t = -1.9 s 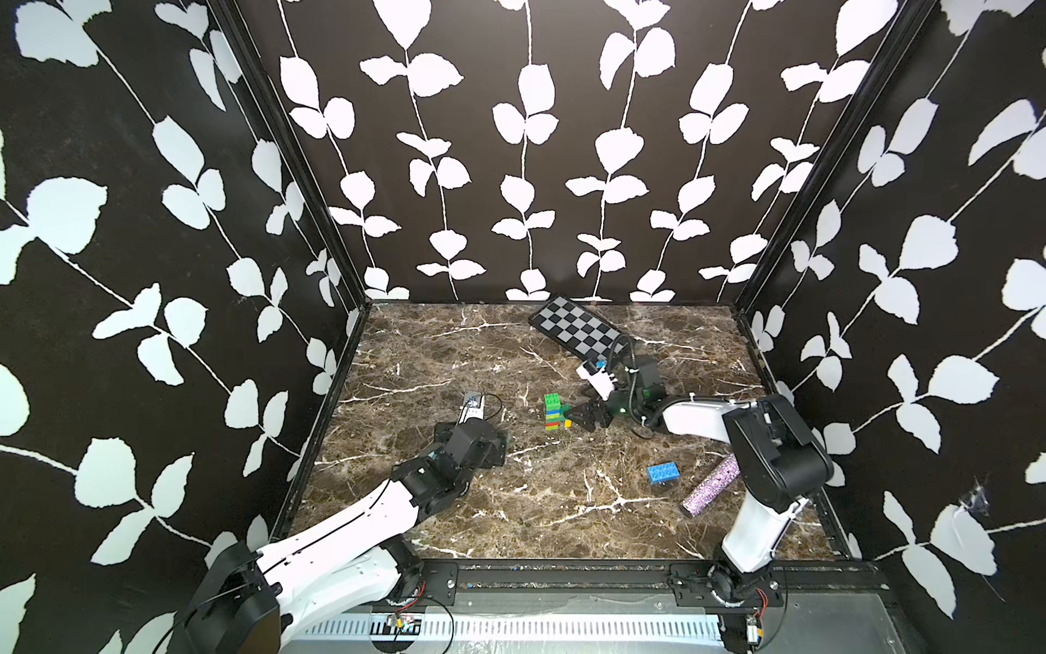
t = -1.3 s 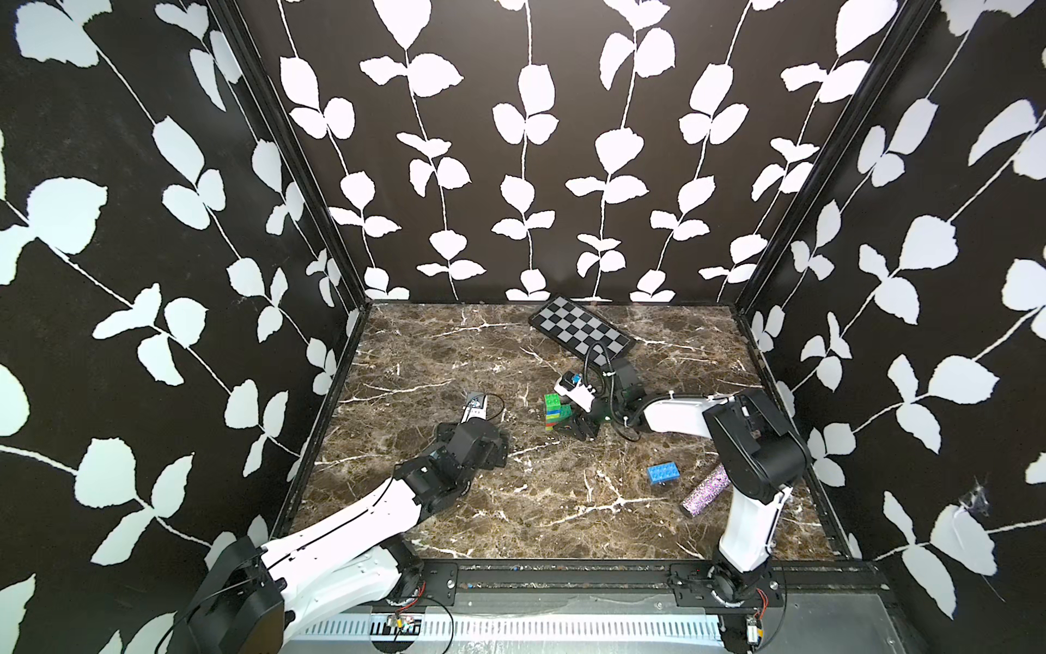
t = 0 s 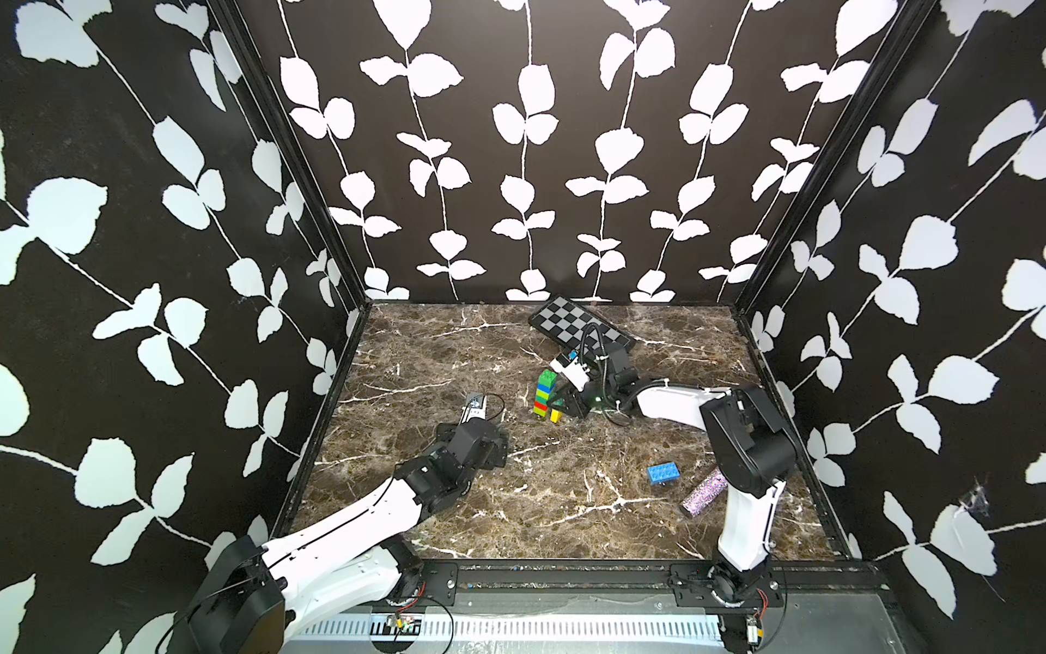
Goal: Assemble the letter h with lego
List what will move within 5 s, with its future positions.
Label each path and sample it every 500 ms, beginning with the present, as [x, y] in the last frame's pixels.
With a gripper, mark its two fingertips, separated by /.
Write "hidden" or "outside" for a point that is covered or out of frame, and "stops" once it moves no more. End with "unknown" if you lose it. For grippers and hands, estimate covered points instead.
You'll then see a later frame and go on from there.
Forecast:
multicoloured lego assembly: [546, 396] [515, 374] [484, 376] stops
left gripper: [456, 432]/[494, 435] [454, 432]/[492, 435] [454, 432]/[492, 435] [454, 432]/[492, 435] [456, 432]/[494, 435] [435, 437]/[474, 440] [432, 437]/[470, 441] stops
right gripper: [546, 397]/[552, 407] [517, 374]/[521, 384] [485, 374]/[490, 383] [484, 373]/[490, 383] [485, 361]/[494, 373] [525, 358]/[533, 373] [605, 388]/[613, 405] [537, 418]/[546, 438] [493, 432]/[501, 451] stops

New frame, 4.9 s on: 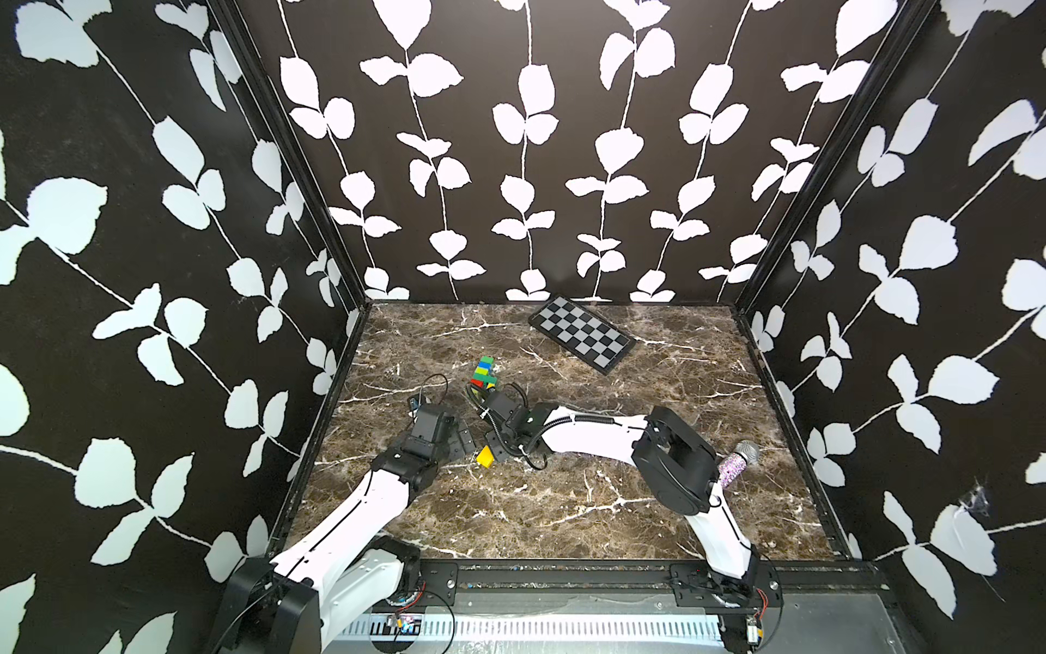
left gripper: [430, 440]/[466, 448] [430, 440]/[466, 448] [497, 427]/[510, 440] [531, 430]/[542, 442] [539, 438]/[546, 447] [545, 441]/[550, 451] [540, 440]/[543, 451] [530, 434]/[535, 444] [522, 423]/[531, 428] [525, 426]/[536, 428] [521, 425]/[542, 429]
right gripper: [487, 437]/[497, 450] [489, 437]/[497, 448] [538, 427]/[546, 438] [549, 423]/[556, 437] [548, 432]/[555, 445] [545, 441]/[551, 454] [546, 438]/[553, 453] [563, 425]/[569, 445] [592, 403]/[598, 430] stops

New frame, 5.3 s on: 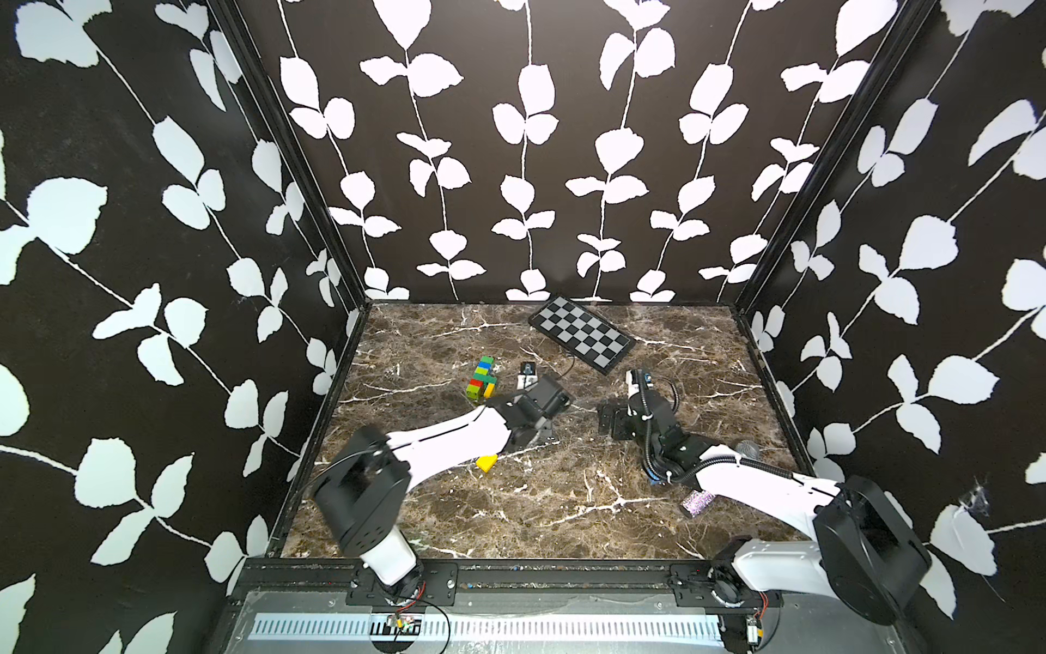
yellow lego brick: [487, 461] [487, 461] [491, 465] [499, 475] [502, 479] hidden hidden hidden hidden [560, 445] [559, 450]
left gripper: [517, 423]/[546, 430] [466, 430]/[495, 435] [477, 462]/[504, 453] [485, 474]/[514, 459] [469, 462]/[499, 453] [446, 441]/[476, 434] [449, 438]/[477, 430] [478, 431]/[500, 430] [507, 424]/[523, 430] [534, 421]/[544, 433] [551, 433]/[554, 445]
right gripper: [598, 407]/[603, 432] [597, 407]/[602, 432] [594, 408]/[599, 432] [581, 410]/[586, 435] [535, 438]/[542, 462] [486, 476]/[496, 496] [476, 476]/[485, 489] [505, 462]/[513, 477] [535, 448]/[541, 464] [559, 439]/[563, 457] [558, 444]/[563, 462]

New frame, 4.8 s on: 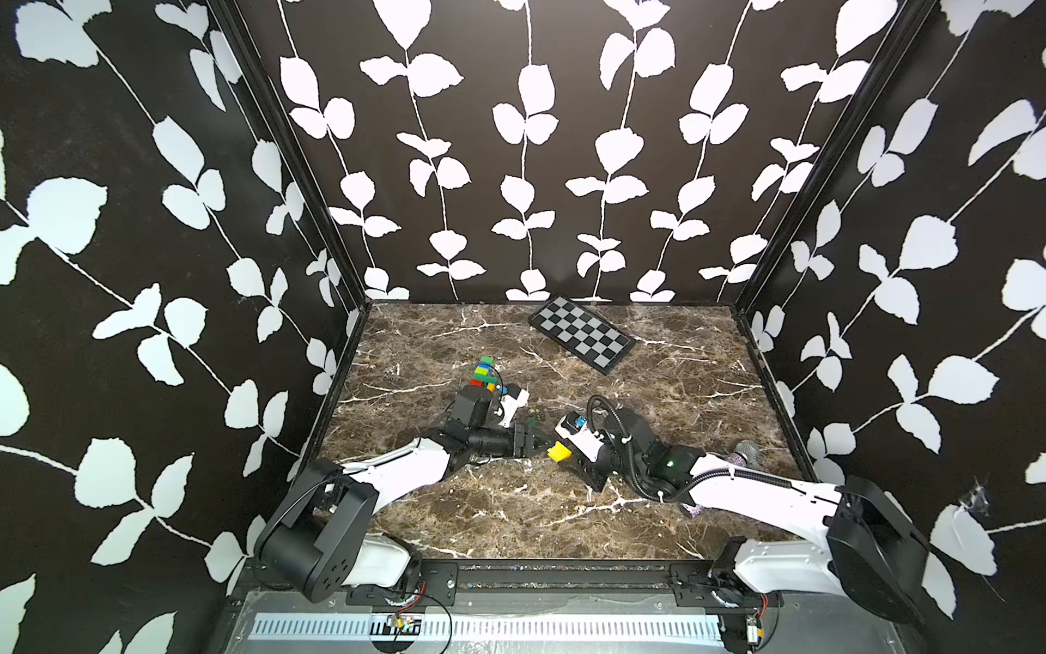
left gripper: [547, 430]/[552, 443] [556, 437]/[557, 449] [559, 438]/[559, 448] [568, 428]/[574, 435] [570, 427]/[579, 432] [565, 432]/[575, 435] stops
right gripper: [557, 445]/[562, 463] [560, 442]/[563, 460] [569, 440]/[567, 464] [603, 422]/[606, 448] [619, 416]/[623, 441] stops

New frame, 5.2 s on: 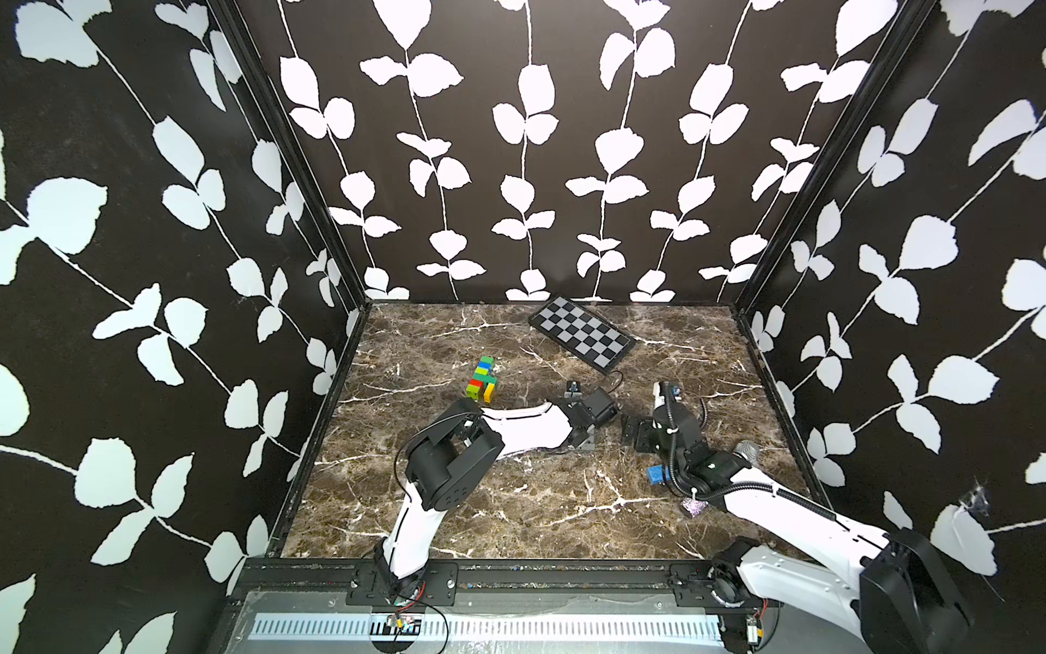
blue lego brick: [664, 473] [664, 473] [664, 473] [664, 473] [664, 473] [664, 473] hidden hidden hidden hidden [541, 477]
left gripper: [557, 428]/[583, 433] [555, 427]/[583, 434] [531, 439]/[561, 448] [495, 455]/[526, 466] [497, 453]/[528, 464] [499, 453]/[529, 464] [492, 450]/[524, 462] [473, 446]/[506, 455] [459, 445]/[494, 452] stops
right gripper: [623, 417]/[626, 441] [633, 417]/[635, 441] [640, 418]/[642, 444] [642, 431]/[645, 458] [645, 452]/[651, 476] [650, 461]/[655, 480] [626, 464]/[631, 480] [569, 467]/[574, 484] [554, 460]/[558, 477] [596, 438]/[598, 457] [637, 415]/[637, 437]

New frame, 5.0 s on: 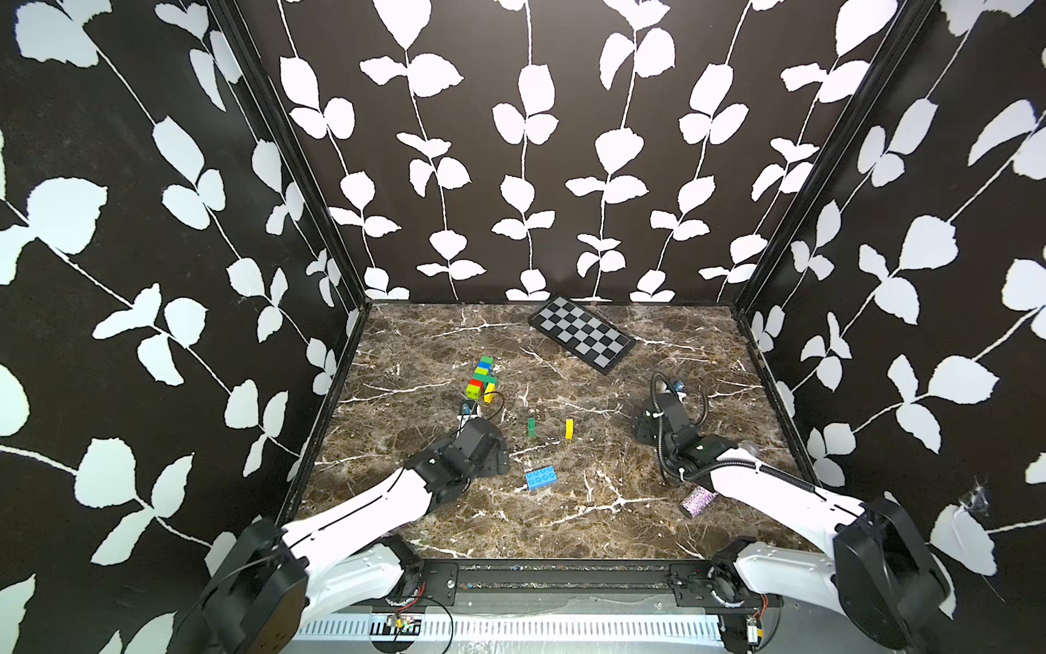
blue lego brick: [541, 477] hidden hidden hidden hidden hidden hidden hidden hidden [544, 428] [541, 428]
left gripper: [459, 446]/[495, 453] [517, 461]/[535, 478] [534, 466]/[543, 487] [536, 467]/[543, 486] [538, 468]/[544, 485] [539, 468]/[544, 483] [540, 467]/[545, 482] [546, 457]/[550, 472] [550, 433]/[552, 448] [545, 414]/[544, 431] [543, 409]/[541, 430]

